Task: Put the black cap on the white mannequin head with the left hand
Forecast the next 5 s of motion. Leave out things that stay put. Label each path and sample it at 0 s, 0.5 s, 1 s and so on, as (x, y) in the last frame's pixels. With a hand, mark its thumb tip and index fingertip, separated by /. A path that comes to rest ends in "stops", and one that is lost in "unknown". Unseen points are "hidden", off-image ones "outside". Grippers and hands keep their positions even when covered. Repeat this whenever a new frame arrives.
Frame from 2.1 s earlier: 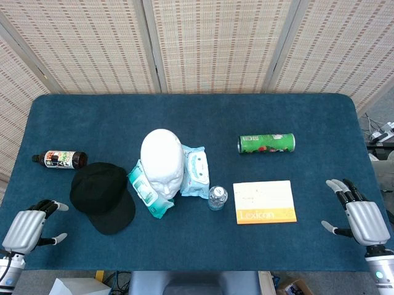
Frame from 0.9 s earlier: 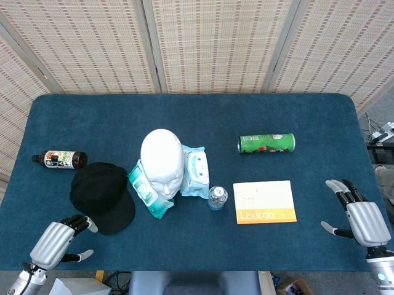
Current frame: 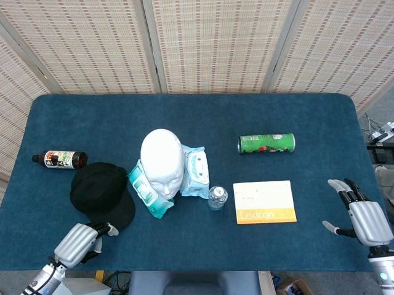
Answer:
black cap: (102, 197) (102, 197) (101, 196) (95, 192) (85, 186) (85, 186) stops
left hand: (100, 240)/(117, 234) (104, 234)/(122, 224) (100, 225)/(117, 214) (90, 216)/(106, 206) (77, 211)/(92, 199) (83, 219)/(94, 203) (98, 232)/(101, 210) (100, 229)/(102, 210) (98, 227)/(98, 210) (96, 226)/(97, 210) (94, 222)/(93, 207)

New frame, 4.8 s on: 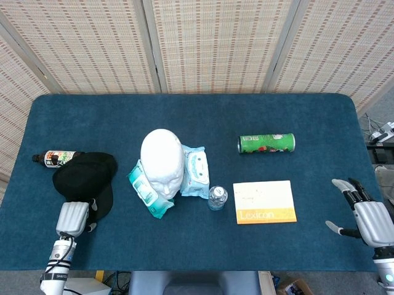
black cap: (86, 184) (83, 181) (81, 173) (80, 170) (80, 166) (80, 164) (78, 163) (74, 160) (72, 150) (76, 138) (88, 129)
left hand: (95, 224)/(95, 209) (93, 218)/(90, 205) (87, 208)/(83, 192) (83, 204)/(79, 190) (78, 199)/(75, 191) (75, 196)/(73, 191) (72, 192)/(70, 187) (67, 187)/(65, 182) (63, 178)/(60, 173) (65, 169)/(61, 164) (78, 164)/(74, 160)

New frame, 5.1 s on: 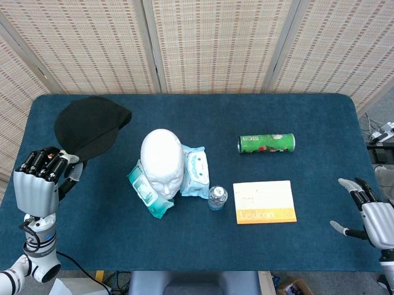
black cap: (91, 128) (121, 126) (144, 135) (160, 150) (163, 160) (164, 167) stops
left hand: (81, 163)/(78, 159) (111, 162)/(110, 157) (137, 173)/(136, 167) (155, 191)/(156, 183) (162, 203)/(164, 197) (166, 209)/(168, 204) (159, 209)/(163, 202) (153, 210)/(162, 199) (143, 213)/(154, 196) (114, 212)/(121, 183) (81, 217)/(84, 190)
right hand: (331, 222)/(339, 179) (333, 221)/(342, 179) (334, 221)/(344, 179) (336, 221)/(345, 178) (336, 220)/(346, 178) (337, 220)/(348, 178) (337, 220)/(347, 178) (336, 220)/(346, 178) (336, 220)/(346, 178) (334, 220)/(345, 178) (331, 220)/(340, 178)

